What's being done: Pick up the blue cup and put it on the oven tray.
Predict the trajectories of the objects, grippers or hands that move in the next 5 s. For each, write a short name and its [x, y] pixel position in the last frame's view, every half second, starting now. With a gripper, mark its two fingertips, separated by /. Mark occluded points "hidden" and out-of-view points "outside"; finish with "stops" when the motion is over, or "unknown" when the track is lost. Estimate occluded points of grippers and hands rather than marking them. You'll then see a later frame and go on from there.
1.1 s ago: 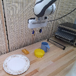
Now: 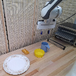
blue cup: [45, 47] [45, 47] [45, 47] [45, 47] [45, 47] [44, 46] [43, 44] [44, 37] [48, 32] [52, 28] [57, 27]
gripper: [48, 33]/[42, 34] [51, 36]/[45, 37] [51, 41]/[45, 42] [51, 46]/[45, 46] [51, 46]/[45, 46] [48, 46]/[46, 46] [47, 44]/[46, 44] [47, 36]/[46, 36] [48, 30]/[48, 30] [54, 27]/[54, 26] [61, 27]/[61, 27]

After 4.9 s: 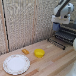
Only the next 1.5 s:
blue cup: [56, 27] [61, 29] [63, 32] [63, 32]
gripper: [60, 27]/[60, 27] [66, 29]/[65, 29] [68, 32]/[67, 32] [67, 32]/[67, 32]

